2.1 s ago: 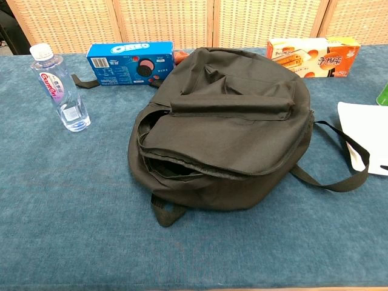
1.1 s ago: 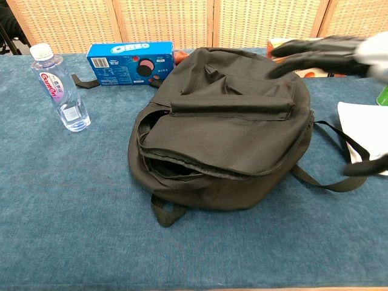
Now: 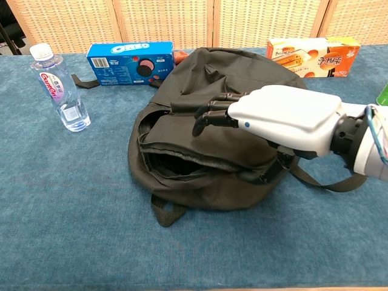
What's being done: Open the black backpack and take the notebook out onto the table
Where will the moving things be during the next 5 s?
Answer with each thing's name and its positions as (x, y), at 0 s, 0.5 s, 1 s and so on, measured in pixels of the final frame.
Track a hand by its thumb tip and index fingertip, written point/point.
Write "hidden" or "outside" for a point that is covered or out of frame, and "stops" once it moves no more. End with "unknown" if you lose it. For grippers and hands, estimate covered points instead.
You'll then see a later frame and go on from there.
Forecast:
black backpack: (221, 129) (221, 129) (221, 129) (219, 124) (218, 116) (217, 109) (217, 106) (216, 100) (218, 101) stops
left robot hand: outside outside outside (46, 166)/(93, 66) (96, 181)/(145, 86) (146, 182)/(190, 98) (183, 159)/(215, 96) (198, 176)/(238, 116) (207, 168)/(251, 114) (218, 167)/(261, 109) (225, 169)/(265, 108)
right robot hand: (238, 175)/(195, 134) (224, 150)/(208, 133) (215, 105)/(212, 85) (212, 67)/(215, 44) (211, 44)/(220, 17) (214, 27)/(226, 1) (221, 22)/(233, 0) (221, 5)/(233, 0) (229, 5)/(240, 0) (231, 5)/(243, 0) (232, 7)/(244, 0)

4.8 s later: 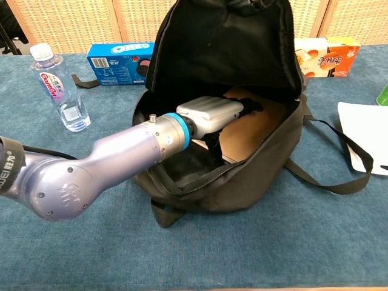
black backpack: (219, 102) (224, 101) (226, 100) (227, 100) (228, 100) (227, 100) (229, 101) (231, 107) (231, 114) (231, 119) (230, 123)
brown spiral notebook: (240, 126) (242, 125) (242, 125) (242, 124) (244, 109) (242, 104) (240, 106) (233, 109) (218, 110) (208, 107) (211, 95)
left robot hand: (222, 169)/(263, 109) (228, 170)/(267, 107) (229, 170)/(268, 109) (227, 165)/(267, 107) (236, 132)/(261, 103) (235, 120)/(258, 106) (235, 116)/(252, 107) (222, 115)/(239, 105) (201, 104)/(218, 92) (183, 84)/(199, 65) (173, 50)/(186, 24)
right robot hand: (229, 7)/(241, 0) (236, 7)/(249, 0) (244, 3)/(256, 0) (247, 0)/(260, 0) (250, 2)/(263, 0) (248, 0)/(261, 0) (259, 0)/(271, 0) (276, 3)/(285, 0) (290, 21)/(297, 0) (292, 42)/(299, 17) (289, 57)/(294, 32)

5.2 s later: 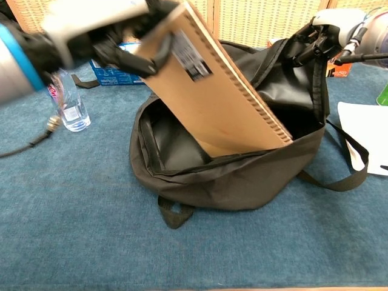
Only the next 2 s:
brown spiral notebook: (212, 90) (106, 62) (34, 143) (45, 154) (62, 170)
left robot hand: (169, 36)/(181, 8) (52, 0)/(70, 0) (18, 79)/(34, 61) (42, 114)/(85, 85) (37, 95)/(77, 58)
right robot hand: (288, 62)/(292, 39) (286, 66)/(290, 42) (279, 74)/(283, 48) (284, 78)/(286, 51) (287, 74)/(289, 47)

